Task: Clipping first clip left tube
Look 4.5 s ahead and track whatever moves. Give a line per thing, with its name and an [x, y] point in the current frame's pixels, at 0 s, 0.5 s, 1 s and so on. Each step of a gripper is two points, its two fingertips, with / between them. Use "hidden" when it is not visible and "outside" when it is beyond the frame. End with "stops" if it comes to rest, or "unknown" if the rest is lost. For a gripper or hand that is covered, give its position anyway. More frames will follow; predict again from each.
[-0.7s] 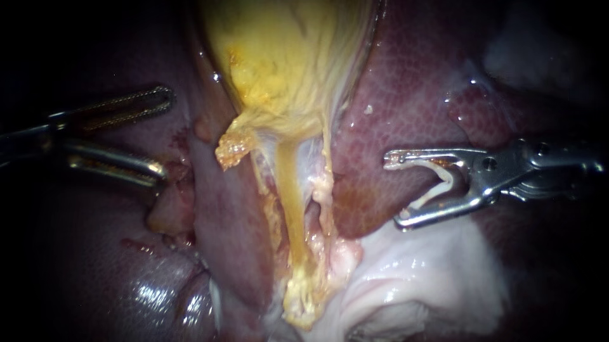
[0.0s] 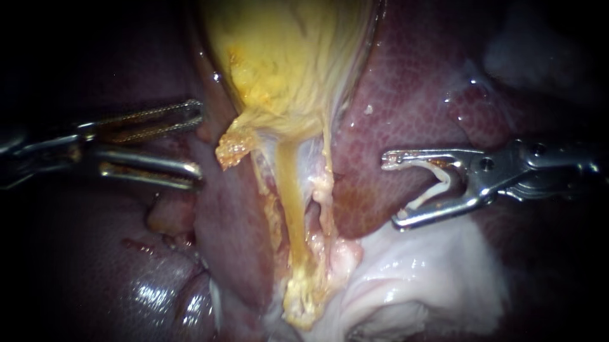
white surgical clip: [426, 185] [423, 188] [419, 190] [407, 195] [361, 213] [326, 228] [311, 244] [302, 266] [290, 276] [282, 279]
yellow gallbladder with tubes: [288, 95] [286, 94] [284, 94] [282, 93] [278, 92] [275, 92] [275, 92] [275, 92] [278, 94] [280, 96]
left gripper: [201, 109]/[200, 178] [210, 116]/[209, 163] [218, 122]/[218, 148] [223, 127]/[223, 135] [213, 124]/[213, 132] [207, 124]/[207, 132] [208, 124]/[208, 133] [213, 121]/[213, 130] [228, 120]/[228, 128] [238, 120]/[238, 129]
right gripper: [383, 160]/[395, 224] [379, 162]/[391, 227] [375, 165]/[387, 229] [364, 171]/[376, 234] [324, 193]/[332, 250] [294, 208]/[297, 263] [284, 223]/[283, 278] [272, 247]/[277, 303] [254, 261]/[266, 313] [245, 265]/[258, 314]

